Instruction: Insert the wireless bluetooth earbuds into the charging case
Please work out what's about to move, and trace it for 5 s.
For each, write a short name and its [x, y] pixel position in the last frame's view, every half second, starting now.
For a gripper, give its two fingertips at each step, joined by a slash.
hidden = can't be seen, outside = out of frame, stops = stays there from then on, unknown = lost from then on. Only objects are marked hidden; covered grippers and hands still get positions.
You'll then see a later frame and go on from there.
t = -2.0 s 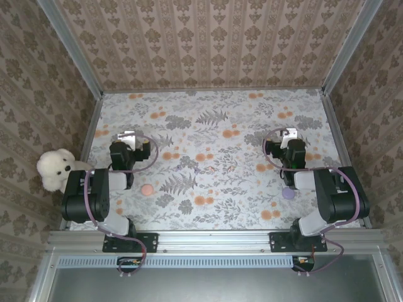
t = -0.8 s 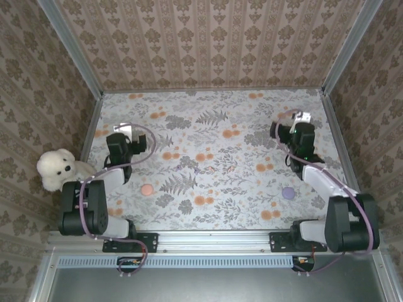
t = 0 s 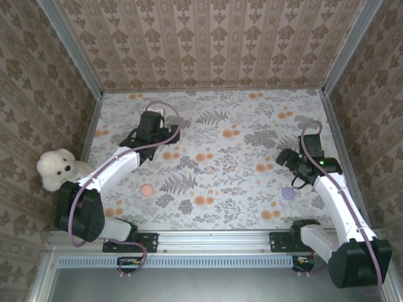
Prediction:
purple earbud charging case: [288, 193] [289, 193] [288, 195] [286, 198] [285, 199] [285, 199] [271, 200] [271, 200] [270, 201] [262, 197] [255, 194]
robot's left gripper: [151, 129]/[174, 129] [163, 129]/[186, 130] [167, 129]/[190, 130] [169, 130]/[191, 130] stops
robot's right gripper: [283, 159]/[301, 171] [283, 179]/[301, 193] [276, 174]/[293, 187] [269, 178]/[286, 191] [273, 184]/[292, 195] [271, 186]/[292, 197] [260, 184]/[279, 195] [256, 179]/[276, 188] [261, 191]/[282, 199] [251, 195]/[271, 203] [227, 194]/[248, 198]

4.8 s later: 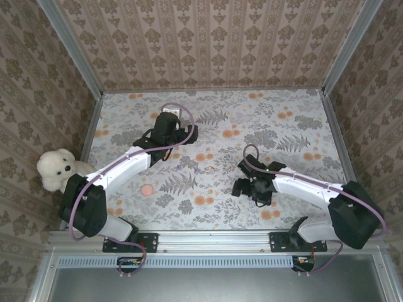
purple earbud charging case: [256, 194] [255, 194] [254, 195] [254, 195] [254, 196] [254, 196] [254, 196] [252, 188] [241, 148] [226, 121] [224, 118]
robot's left gripper: [171, 128]/[193, 129] [170, 129]/[192, 130] [169, 128]/[191, 129] [169, 128]/[191, 129] [169, 128]/[191, 129] [169, 128]/[192, 129] [170, 128]/[192, 129] [173, 128]/[194, 129] [181, 126]/[200, 127] [202, 129]/[215, 131] [216, 123]/[224, 124]
robot's right gripper: [237, 195]/[258, 201] [231, 187]/[253, 187] [242, 190]/[264, 188] [246, 193]/[266, 193] [246, 193]/[262, 193] [246, 193]/[260, 193] [247, 194]/[261, 194] [245, 189]/[256, 191] [234, 139]/[242, 145] [223, 115]/[227, 124] [222, 112]/[225, 121]

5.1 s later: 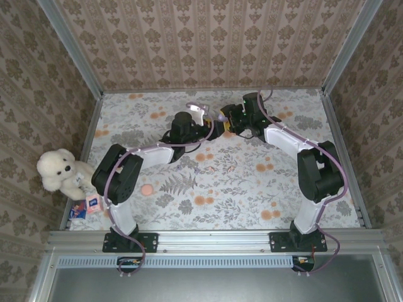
purple earbud charging case: [224, 118] [225, 118] [225, 118] [225, 119] [224, 119] [223, 119] [223, 120] [221, 119] [215, 116] [210, 113] [213, 115]
robot's left gripper: [218, 123]/[225, 124] [216, 120]/[219, 119] [220, 116]/[223, 116] [220, 117]/[224, 117] [218, 126]/[223, 126] [218, 125]/[224, 125] [220, 121]/[224, 121] [222, 121]/[224, 121] [208, 118]/[210, 118] [209, 114]/[210, 114] [214, 117]/[214, 117]
robot's right gripper: [222, 113]/[225, 122] [223, 112]/[225, 121] [222, 112]/[225, 122] [223, 114]/[225, 123] [221, 115]/[224, 124] [221, 115]/[224, 124] [220, 115]/[223, 125] [222, 114]/[225, 125] [239, 106]/[246, 117] [222, 114]/[230, 118] [216, 115]/[224, 119]

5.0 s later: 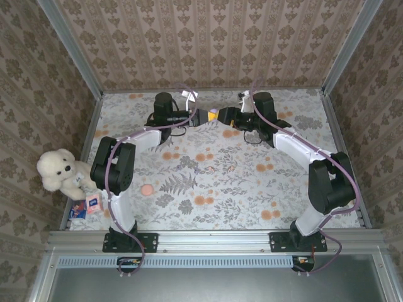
purple earbud charging case: [213, 115] [215, 115] [216, 115] [216, 116] [216, 116] [216, 117] [219, 118] stops
robot's left gripper: [214, 117]/[214, 117] [215, 116]/[215, 116] [215, 117]/[215, 117] [216, 119]/[216, 119] [214, 119]/[215, 119] [215, 118]/[216, 118] [216, 117]/[216, 118] [222, 121]/[223, 122] [220, 120]/[221, 121] [218, 116]/[219, 117] [217, 117]/[219, 118]
robot's right gripper: [216, 115]/[224, 119] [225, 116]/[231, 119] [224, 111]/[230, 115] [218, 115]/[224, 118] [220, 113]/[225, 117] [226, 114]/[231, 118] [226, 110]/[233, 115] [217, 104]/[224, 114] [217, 107]/[224, 118] [214, 109]/[221, 121] [214, 110]/[218, 118]

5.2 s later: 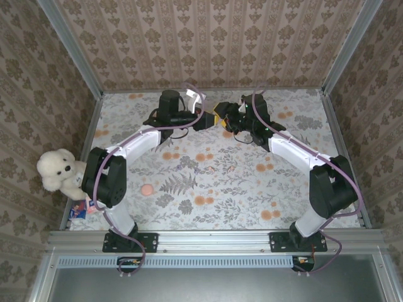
purple earbud charging case: [219, 119] [217, 119] [217, 118] [219, 118] [220, 118] [213, 113] [217, 114] [219, 115] [220, 116] stops
robot's left gripper: [214, 117]/[218, 119] [213, 116]/[217, 118] [214, 116]/[217, 117] [216, 116]/[217, 117] [219, 119]/[220, 120] [209, 114]/[210, 115] [214, 115]/[215, 116] [214, 116]/[215, 117] [217, 118]/[218, 119] stops
robot's right gripper: [214, 110]/[218, 118] [214, 111]/[218, 118] [214, 110]/[218, 118] [214, 109]/[218, 117] [219, 102]/[225, 116] [229, 110]/[239, 114] [223, 116]/[233, 119] [223, 116]/[232, 119] [225, 117]/[233, 120] [228, 120]/[234, 122] [227, 120]/[232, 122]

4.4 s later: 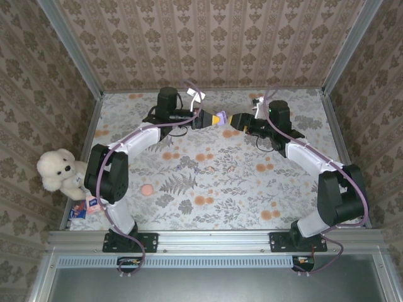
purple earbud charging case: [220, 118] [221, 117] [221, 117] [222, 117] [223, 117] [225, 118] [222, 119] [216, 130] stops
robot's left gripper: [217, 119]/[218, 120] [218, 119]/[219, 120] [219, 119]/[220, 119] [219, 119]/[220, 119] [219, 118]/[221, 120] [206, 106]/[210, 109] [207, 121]/[211, 124] [212, 128]/[214, 130] [213, 130]/[215, 132] [216, 134]/[217, 135] [215, 136]/[215, 137]
robot's right gripper: [229, 120]/[235, 122] [227, 120]/[232, 122] [226, 122]/[230, 123] [225, 119]/[229, 120] [226, 121]/[227, 121] [230, 122]/[230, 122] [228, 120]/[228, 120] [221, 129]/[221, 129] [220, 130]/[221, 130] [220, 129]/[220, 129] [219, 130]/[226, 125]

